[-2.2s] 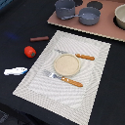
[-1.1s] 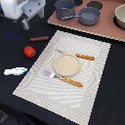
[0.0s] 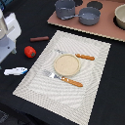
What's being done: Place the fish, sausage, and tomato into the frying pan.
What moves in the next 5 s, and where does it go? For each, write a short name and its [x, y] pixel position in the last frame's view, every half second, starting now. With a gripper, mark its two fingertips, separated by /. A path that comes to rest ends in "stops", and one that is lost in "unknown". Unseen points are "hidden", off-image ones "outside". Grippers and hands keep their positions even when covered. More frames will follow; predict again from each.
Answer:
white and blue toy fish: [16, 71] [16, 71] [16, 71] [16, 71] [16, 71] [16, 71] [16, 72] [24, 60] [38, 41] [60, 16] [73, 2]
robot gripper: [0, 69]/[15, 54] [2, 72]/[14, 56] [9, 76]/[19, 60] [12, 77]/[21, 62] [13, 78]/[20, 64] [13, 78]/[19, 66] [13, 75]/[16, 69] [20, 64]/[24, 58] [34, 46]/[38, 40] [56, 21]/[59, 15] [72, 7]/[74, 2]

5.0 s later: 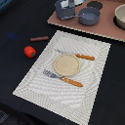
white and blue toy fish: [73, 2] [83, 2] [92, 2] [94, 4] [93, 11] [91, 18] stops
robot gripper: [72, 7]/[74, 2] [82, 7]/[83, 1] [90, 6]/[91, 1] [93, 9]/[94, 4] [92, 14]/[93, 7] [92, 16]/[95, 7] [90, 10]/[94, 2] [83, 7]/[89, 0] [73, 10]/[83, 2] [65, 18]/[78, 10] [57, 28]/[71, 20]

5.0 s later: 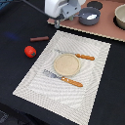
red tomato: [30, 52] [30, 52] [30, 52] [30, 52] [30, 52] [30, 52] [30, 52] [31, 52] [32, 50] [41, 41] [56, 22]
robot gripper: [57, 28]/[71, 20] [45, 40]/[62, 33] [37, 44]/[54, 37] [30, 48]/[47, 42] [23, 52]/[42, 46] [23, 55]/[40, 48] [22, 58]/[39, 51] [24, 58]/[38, 52] [27, 56]/[39, 51] [35, 47]/[47, 41] [51, 30]/[62, 23]

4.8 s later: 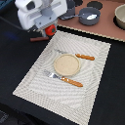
red tomato: [50, 29] [66, 12] [74, 9] [81, 7] [87, 6] [88, 11] stops
robot gripper: [45, 37]/[55, 30] [60, 20]/[70, 13] [69, 17]/[78, 10] [77, 15]/[84, 7] [84, 14]/[90, 6] [86, 18]/[90, 8] [88, 9]/[93, 1] outside outside outside outside

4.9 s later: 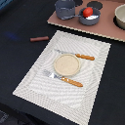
brown sausage: [39, 39] [39, 39] [39, 39] [39, 39] [39, 39] [39, 39] [39, 39] [39, 39] [39, 40] [39, 43] [40, 43]
robot gripper: outside [57, 7]/[68, 1] [51, 13]/[64, 7] [45, 22]/[58, 15] [42, 31]/[53, 22] [41, 37]/[49, 26] [38, 41]/[44, 29] [35, 45]/[41, 33] [34, 48]/[39, 36] [33, 46]/[36, 40] [34, 45]/[35, 41]

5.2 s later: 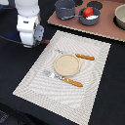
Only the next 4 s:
brown sausage: [40, 42] [52, 27] [64, 13] [73, 5] hidden [89, 1] [89, 5] [89, 8] [89, 15]
robot gripper: [34, 45]/[36, 41] [45, 33]/[46, 28] [58, 19]/[59, 14] [67, 10]/[68, 5] outside [87, 5]/[88, 1] [85, 9]/[88, 5] [85, 12]/[88, 8] [85, 17]/[89, 13]

